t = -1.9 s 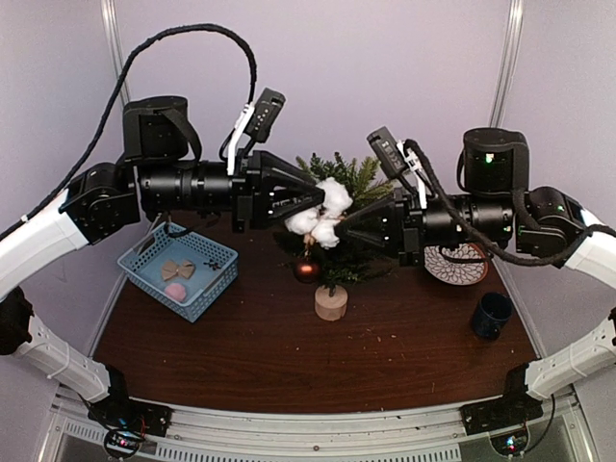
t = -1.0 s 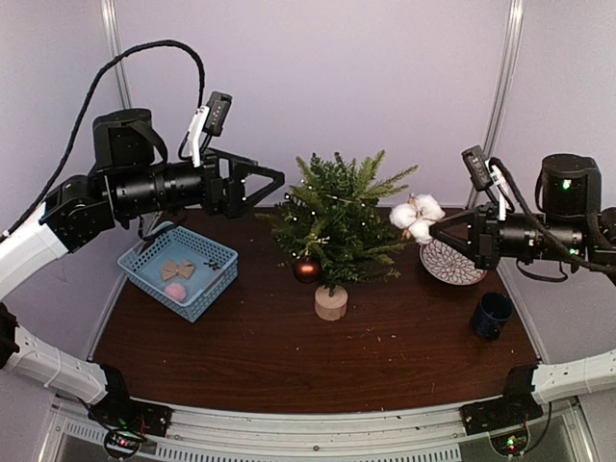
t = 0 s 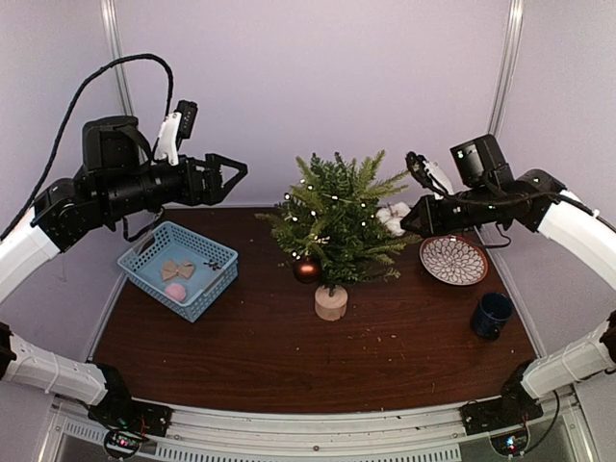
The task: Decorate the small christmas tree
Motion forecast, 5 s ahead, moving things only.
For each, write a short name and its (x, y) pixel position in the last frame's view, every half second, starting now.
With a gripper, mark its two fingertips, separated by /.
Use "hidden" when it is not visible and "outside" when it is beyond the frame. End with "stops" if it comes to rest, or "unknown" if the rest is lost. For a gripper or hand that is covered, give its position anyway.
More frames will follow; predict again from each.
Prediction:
white cotton flower ornament: (395, 218) (388, 223) (382, 227) stops
robot's left gripper: (211, 167)/(245, 168) (211, 174)/(245, 176) (196, 192)/(231, 189) (147, 244)/(180, 231) (159, 284)/(182, 282) (172, 272)/(196, 267) (232, 254)/(246, 246) (244, 264)/(254, 257) (250, 260)/(260, 253) (246, 254)/(256, 247) (246, 254)/(255, 247)
robot's right gripper: (403, 225)/(403, 225) (391, 230)/(392, 230) (384, 232)/(401, 231) (402, 215)/(431, 214) (406, 210)/(434, 209) (413, 236)/(438, 237) (413, 294)/(433, 303) (407, 316)/(417, 324) (369, 309)/(377, 318) (350, 313)/(357, 322) (373, 288)/(379, 299)

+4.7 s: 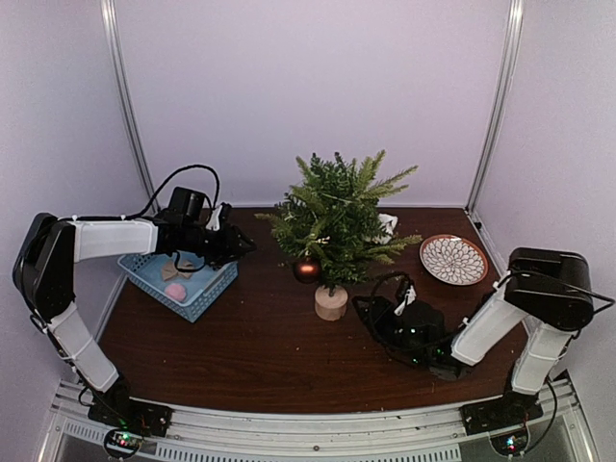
white cotton flower ornament: (382, 227) (382, 227) (382, 227) (382, 227) (382, 227) (378, 224) (368, 214) hidden hidden hidden hidden
small christmas tree: (335, 228) (335, 228) (335, 228) (335, 228) (335, 228) (333, 227) (325, 223) (317, 220) (310, 218) stops
copper ball ornament: (307, 269) (307, 269) (307, 269) (307, 269) (307, 269) (311, 269) (341, 266) (375, 243) (373, 230) stops
robot's left gripper: (245, 254)/(255, 247) (245, 254)/(255, 247) (241, 254)/(251, 247) (239, 253)/(249, 247) (237, 252)/(246, 246) (234, 252)/(244, 245) (233, 256)/(242, 249) (229, 257)/(239, 251) (226, 257)/(235, 251) (195, 246)/(207, 236) (159, 260)/(175, 253)
robot's right gripper: (355, 300)/(362, 311) (362, 299)/(369, 308) (346, 309)/(354, 316) (343, 310)/(349, 316) (344, 303)/(349, 309) (346, 299)/(348, 302) (343, 289)/(344, 291) (331, 277)/(332, 279) (327, 272)/(328, 274) (353, 264)/(356, 270) (378, 249)/(384, 258)

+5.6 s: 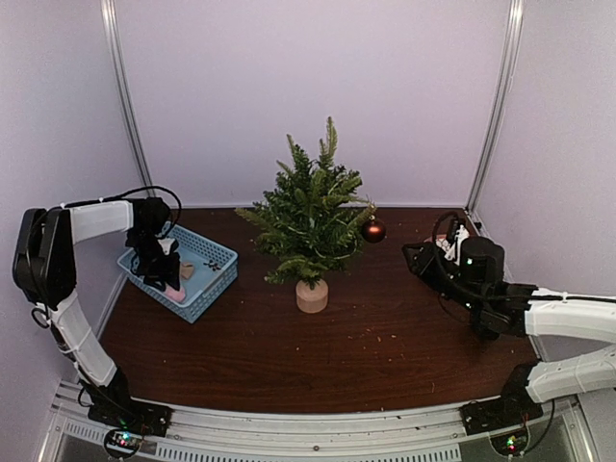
pink pom-pom ornament: (174, 293) (176, 261) (177, 229) (177, 194) (184, 160) (211, 149) (232, 146) (234, 146) (231, 155) (233, 200) (239, 251)
robot's left gripper: (166, 289)/(179, 289) (173, 288)/(174, 288) (174, 247)/(174, 247) (165, 191)/(165, 191) (169, 163)/(169, 163) (199, 150)/(199, 149) (216, 148)/(216, 148) (218, 147)/(218, 147) (217, 156)/(217, 156) (215, 223)/(215, 223) (225, 251)/(225, 251)
robot's right gripper: (404, 248)/(415, 257) (409, 248)/(421, 256) (403, 228)/(416, 232) (382, 237)/(394, 232) (291, 263)/(305, 246) (230, 262)/(248, 240) (236, 245)/(250, 227) (245, 236)/(253, 226) (260, 231)/(260, 230) (285, 256)/(285, 256) (296, 276)/(296, 275)

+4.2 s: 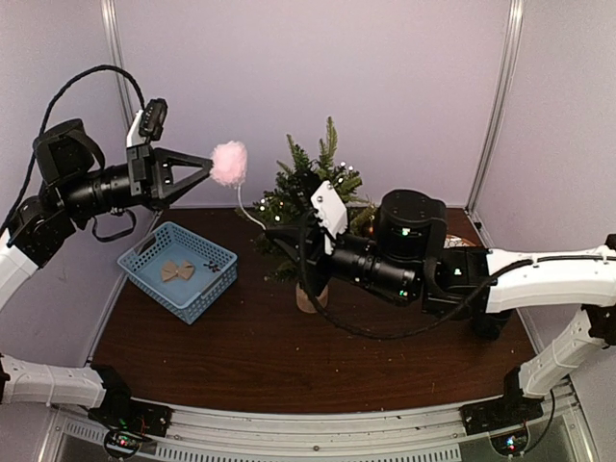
pink pom-pom ornament: (229, 163) (234, 218) (243, 250) (256, 252) (266, 264) (273, 267) stops
robot's left gripper: (214, 166)/(214, 166) (221, 243)/(221, 243) (228, 248)/(228, 248) (244, 253)/(244, 253) (255, 264)/(255, 264) (261, 267)/(261, 267) stops
robot's right gripper: (267, 233)/(268, 233) (289, 266)/(289, 265) (307, 274)/(307, 273) (326, 265)/(327, 264) (328, 273)/(328, 273) (329, 285)/(330, 285) (324, 290)/(324, 290) (308, 280)/(309, 280) (306, 274)/(306, 274) (314, 263)/(314, 263) (324, 266)/(324, 265)

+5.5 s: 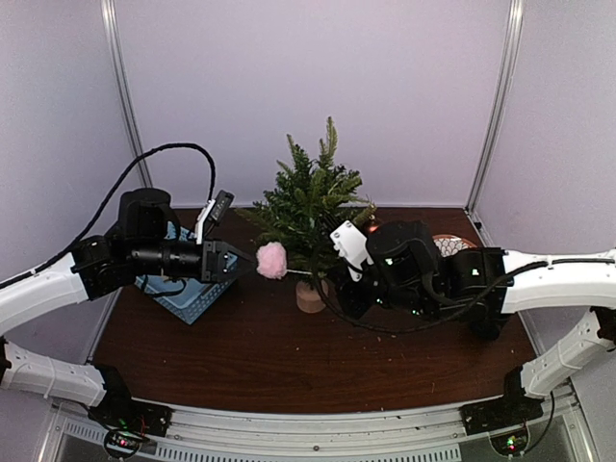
pink pom-pom ornament: (271, 260) (330, 305) (308, 314) (298, 307) (288, 303) (292, 304) (309, 308) (308, 306) (300, 302) (293, 299) (304, 304)
beige bow ornament: hidden hidden hidden (177, 270) (177, 270) (177, 270) (177, 270) (181, 272) (187, 274) stops
robot's left gripper: (258, 263)/(258, 263) (253, 261)/(253, 262) (244, 260)/(256, 262) (184, 261)/(207, 249) (151, 253)/(174, 245) (155, 271)/(178, 259) (161, 265)/(184, 255) (176, 268)/(187, 267) (172, 260)/(193, 262) (177, 260)/(193, 271) (183, 266)/(196, 275)
robot's right gripper: (328, 272)/(328, 272) (330, 275)/(331, 275) (327, 279)/(329, 277) (329, 276)/(339, 267) (341, 268)/(359, 254) (349, 267)/(368, 253) (349, 266)/(368, 252) (350, 264)/(370, 250) (350, 264)/(370, 250) (355, 262)/(375, 248) (357, 263)/(377, 249)

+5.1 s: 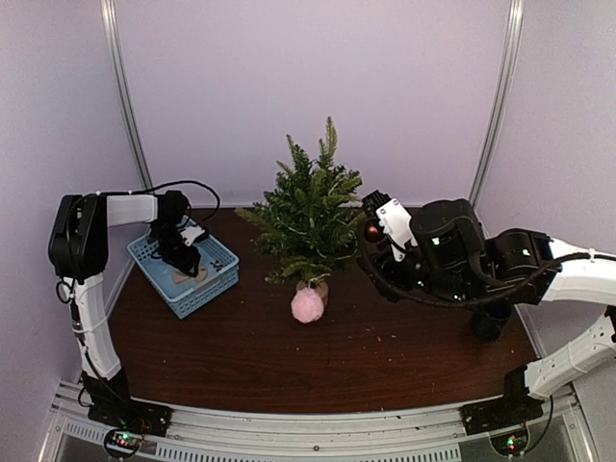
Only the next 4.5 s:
pink pom-pom ornament: (307, 305) (295, 300) (297, 301) (307, 303) (313, 304) (320, 304) stops
beige bow ornament: (190, 275) (194, 281) (195, 281) (195, 281) (195, 278) (183, 232) (201, 186) (237, 154) (265, 181) (271, 202)
robot's left gripper: (184, 269)/(196, 276) (186, 280)/(205, 276) (185, 263)/(201, 269) (188, 275)/(196, 280) (190, 283)/(190, 283) (178, 237)/(179, 238) (192, 193)/(192, 193) (239, 155)/(240, 155) (270, 189)/(270, 189) (269, 214)/(269, 214)
robot's right gripper: (359, 261)/(379, 247) (369, 244)/(389, 232) (379, 239)/(399, 228) (375, 242)/(395, 231) (375, 244)/(395, 232) (376, 243)/(396, 232) (375, 241)/(401, 225) (379, 238)/(406, 223) (385, 238)/(412, 224) (385, 238)/(412, 224)

